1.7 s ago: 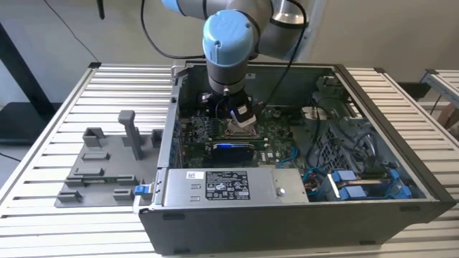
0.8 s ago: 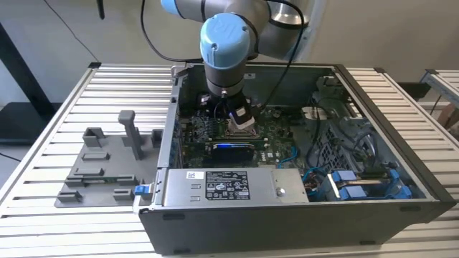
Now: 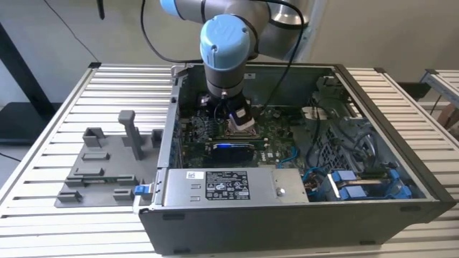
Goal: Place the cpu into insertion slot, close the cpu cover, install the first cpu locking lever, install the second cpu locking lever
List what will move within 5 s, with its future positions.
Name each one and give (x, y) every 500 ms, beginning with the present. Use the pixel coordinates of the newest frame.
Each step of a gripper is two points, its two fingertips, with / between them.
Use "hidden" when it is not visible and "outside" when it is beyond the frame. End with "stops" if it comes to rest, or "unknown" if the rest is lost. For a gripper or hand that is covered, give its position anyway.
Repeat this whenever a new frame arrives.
gripper: (226, 118)/(226, 118) (226, 118)/(226, 118) (227, 118)/(226, 118) (228, 118)/(228, 118) (229, 118)/(229, 118) (231, 118)/(230, 118) (232, 118)/(232, 118) (234, 118)/(234, 118) (236, 118)/(236, 118) (238, 118)/(237, 118) (239, 118)/(239, 118)

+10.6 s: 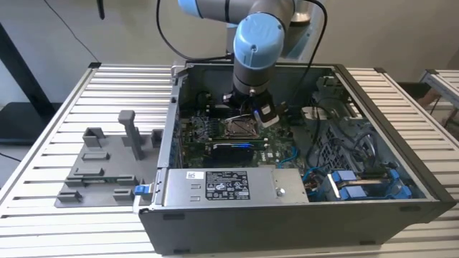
gripper: (245, 113)/(245, 113) (245, 112)/(245, 112) (244, 111)/(244, 111) (242, 107)/(242, 107) (237, 104)/(237, 104) (230, 105)/(230, 105) (230, 108)/(229, 108) (229, 110)/(229, 110) (228, 112)/(228, 112) stops

